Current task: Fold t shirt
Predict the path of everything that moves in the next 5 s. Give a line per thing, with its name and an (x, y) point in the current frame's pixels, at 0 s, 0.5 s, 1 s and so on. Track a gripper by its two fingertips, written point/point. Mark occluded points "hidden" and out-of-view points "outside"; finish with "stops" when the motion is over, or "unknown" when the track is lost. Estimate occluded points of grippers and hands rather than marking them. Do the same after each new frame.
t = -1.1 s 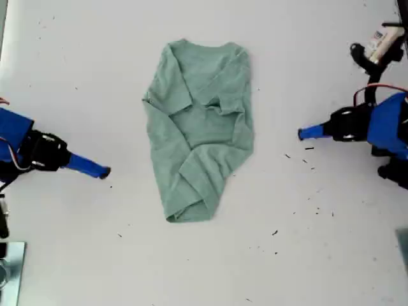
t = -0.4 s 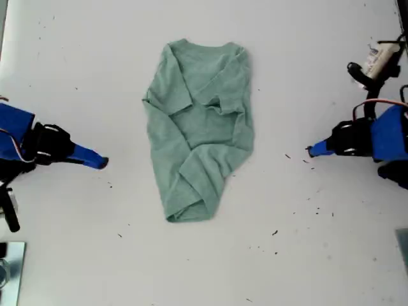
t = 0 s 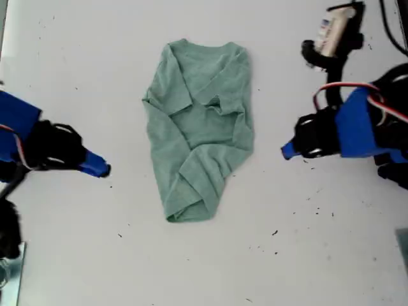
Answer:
green t-shirt: (198, 124) (198, 124) (198, 124) (201, 126) (201, 152) (197, 162) (192, 156) stops
robot's left gripper: (115, 173)/(115, 173) (147, 200)/(125, 193) (166, 191)/(145, 185) (184, 193)/(183, 192) (194, 216)/(194, 216) (188, 240)/(188, 240) (182, 116)/(168, 116) (109, 82)/(103, 90) (107, 128)/(105, 130) (115, 138)/(111, 139) (115, 138)/(112, 139)
robot's right gripper: (279, 152)/(279, 152) (233, 161)/(256, 156) (214, 176)/(235, 168) (220, 193)/(224, 191) (218, 207)/(220, 206) (224, 218)/(226, 217) (229, 92)/(256, 87) (323, 46)/(341, 50) (316, 128)/(318, 128) (312, 146)/(314, 146) (267, 152)/(268, 151)

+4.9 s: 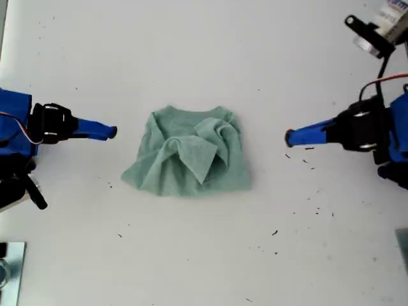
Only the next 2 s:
green t-shirt: (191, 156) (191, 156) (193, 150) (196, 131) (196, 131)
robot's left gripper: (115, 138)/(112, 139) (115, 138)/(112, 139) (115, 138)/(112, 139) (114, 140)/(112, 141) (113, 150)/(110, 151)
robot's right gripper: (282, 143)/(283, 142) (200, 224)/(201, 222) (193, 177)/(194, 175) outside (299, 109)/(301, 109)

